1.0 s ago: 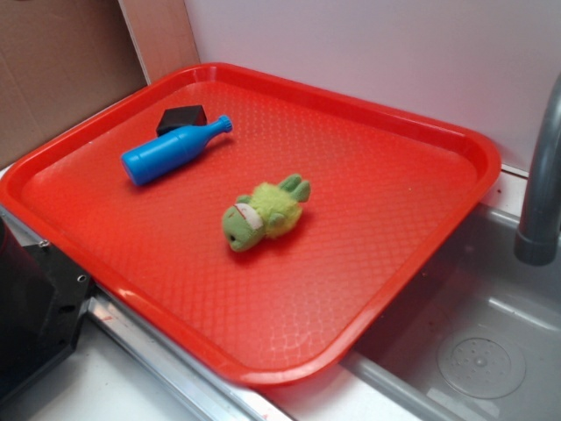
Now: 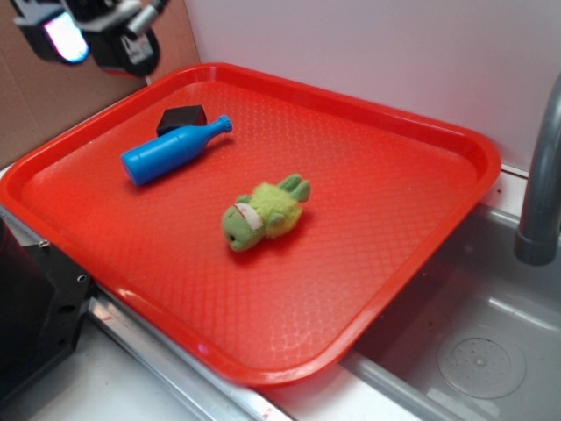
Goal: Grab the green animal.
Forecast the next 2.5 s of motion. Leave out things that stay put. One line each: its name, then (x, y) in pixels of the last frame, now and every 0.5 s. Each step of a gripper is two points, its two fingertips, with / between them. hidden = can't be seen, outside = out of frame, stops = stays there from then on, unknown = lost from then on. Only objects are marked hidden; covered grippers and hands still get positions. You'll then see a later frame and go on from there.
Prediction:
green plush turtle: (265, 213) (265, 213) (266, 211) (269, 205) (273, 197) (216, 86)
robot's right gripper: (85, 64)/(140, 69) (184, 151)/(242, 166) (227, 211)/(285, 234) (251, 237)/(295, 256) (245, 227)/(283, 241) (194, 130)/(230, 142)

